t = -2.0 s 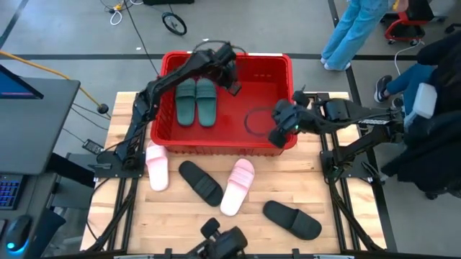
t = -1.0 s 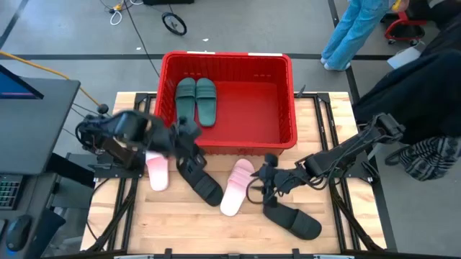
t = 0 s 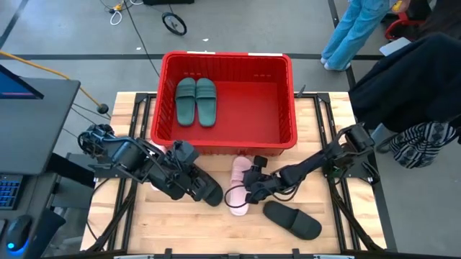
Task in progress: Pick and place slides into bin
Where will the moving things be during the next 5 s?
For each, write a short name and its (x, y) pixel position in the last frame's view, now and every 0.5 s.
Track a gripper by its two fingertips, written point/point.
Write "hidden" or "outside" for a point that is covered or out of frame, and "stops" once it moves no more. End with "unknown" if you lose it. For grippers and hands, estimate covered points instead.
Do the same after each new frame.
pink slide sandal: (241, 186) (252, 188) (254, 121) (251, 106) (253, 104) stops
robot's left gripper: (205, 174)/(205, 174) (207, 177)/(208, 178) (209, 166)/(209, 167) (212, 152)/(212, 152) (211, 152)/(212, 153) (211, 152)/(212, 153) (211, 156)/(211, 157) (191, 183)/(192, 185) (162, 192)/(168, 200) (156, 190)/(162, 197) (156, 185)/(161, 191)
robot's right gripper: (240, 180)/(242, 172) (246, 187)/(246, 186) (267, 95)/(268, 95) (252, 95)/(252, 95) (253, 94)/(253, 93) (255, 95)/(255, 93) (257, 93)/(262, 88) (261, 116)/(263, 111) (263, 150)/(263, 144) (256, 159)/(256, 153) (255, 158)/(255, 153)

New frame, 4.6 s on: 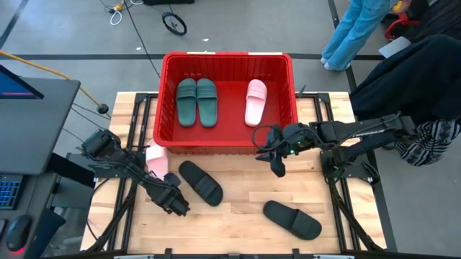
pink slide sandal: (157, 165) (157, 165) (164, 169) (193, 163) (220, 148) (224, 126) (227, 105) (228, 101) stops
black slide sandal: (201, 183) (201, 183) (201, 183) (210, 189) (220, 194) stops
robot's left gripper: (156, 189)/(161, 196) (158, 185)/(162, 191) (164, 191)/(164, 191) (191, 215)/(191, 216) (222, 148)/(222, 149) (221, 110)/(221, 110) (222, 114)/(223, 116) (225, 114)/(228, 121) (239, 97)/(244, 106) (250, 100)/(254, 108) (253, 128)/(255, 136)
robot's right gripper: (256, 159)/(256, 153) (254, 158)/(255, 153) (253, 155)/(254, 150) (253, 154)/(254, 148) (255, 165)/(256, 160) (259, 175)/(259, 169) (258, 172)/(259, 167) (258, 172)/(259, 166) (262, 181)/(262, 175) (296, 223)/(295, 217) (295, 227)/(291, 221)

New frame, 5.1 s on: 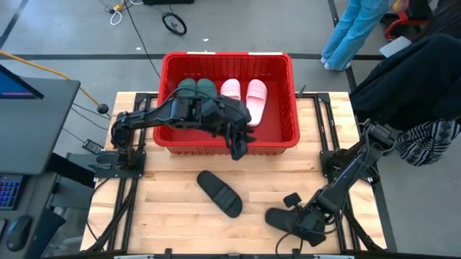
black slide sandal: (295, 224) (297, 226) (297, 226) (308, 228) (303, 232) (303, 232) (303, 232) (306, 232) (304, 190) (292, 89) (249, 92)
robot's left gripper: (253, 132)/(255, 139) (253, 138)/(255, 144) (253, 138)/(255, 143) (253, 138)/(255, 143) (253, 137)/(255, 143) (253, 138)/(255, 143) (251, 139)/(253, 144) (251, 139)/(253, 143) (243, 132)/(243, 134) (219, 95)/(219, 96) (220, 80)/(221, 82)
robot's right gripper: (297, 229)/(294, 223) (303, 232)/(298, 226) (303, 231)/(298, 226) (312, 232)/(310, 230) (309, 241)/(308, 240) (300, 232)/(298, 229) (313, 243)/(304, 235) (316, 245)/(306, 238) (315, 237)/(314, 236) (281, 107)/(282, 107) (234, 96)/(234, 95)

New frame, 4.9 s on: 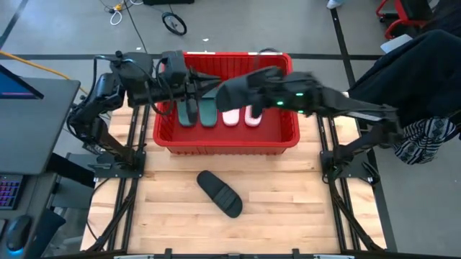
black slide sandal: (250, 89) (246, 105) (248, 116) (257, 124) (254, 132) (252, 134) (254, 135) stops
robot's left gripper: (220, 80)/(221, 82) (219, 85)/(219, 86) (198, 99)/(198, 99) (188, 92)/(188, 94) (189, 92)/(189, 93) (189, 91)/(189, 93) (189, 92)/(189, 93) (190, 122)/(190, 124) (210, 179)/(213, 185) (216, 185)/(222, 190) (215, 193)/(221, 197)
robot's right gripper: (243, 90)/(243, 90) (234, 102)/(234, 102) (239, 110)/(239, 110) (249, 119)/(249, 119) (247, 126)/(251, 127) (253, 126)/(257, 127) (249, 114)/(253, 114) (244, 119)/(246, 117) (250, 130)/(251, 125) (251, 136)/(252, 132) (253, 144)/(253, 139)

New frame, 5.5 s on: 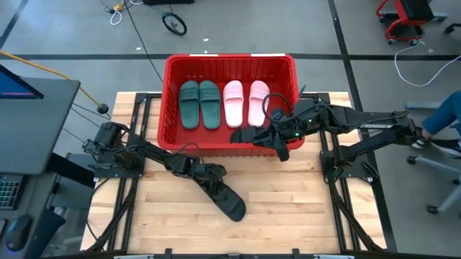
black slide sandal: (223, 198) (243, 187) (226, 123) (210, 123) (202, 134) stops
robot's left gripper: (226, 197)/(227, 198) (244, 188)/(244, 188) (230, 122)/(230, 122) (218, 122)/(219, 122) (203, 132)/(207, 131) (196, 124)/(205, 121) (207, 92)/(213, 91) (192, 75)/(194, 81) (148, 91)/(153, 97) (152, 120)/(150, 129) (164, 136)/(160, 145)
robot's right gripper: (253, 144)/(253, 139) (258, 140)/(257, 136) (285, 129)/(283, 123) (285, 132)/(282, 127) (285, 133)/(282, 126) (285, 133)/(282, 126) (283, 127)/(282, 121) (302, 128)/(301, 122) (315, 123)/(317, 117) (323, 133)/(320, 127) (307, 145)/(304, 139)

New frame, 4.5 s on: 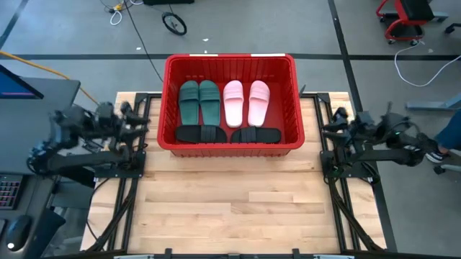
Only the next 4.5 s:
robot's left gripper: (152, 120)/(150, 129) (164, 136)/(160, 145) (164, 151)/(158, 160) (171, 147)/(167, 156) stops
robot's right gripper: (323, 133)/(320, 127) (307, 145)/(304, 139) (306, 149)/(303, 142) (296, 149)/(294, 143) stops

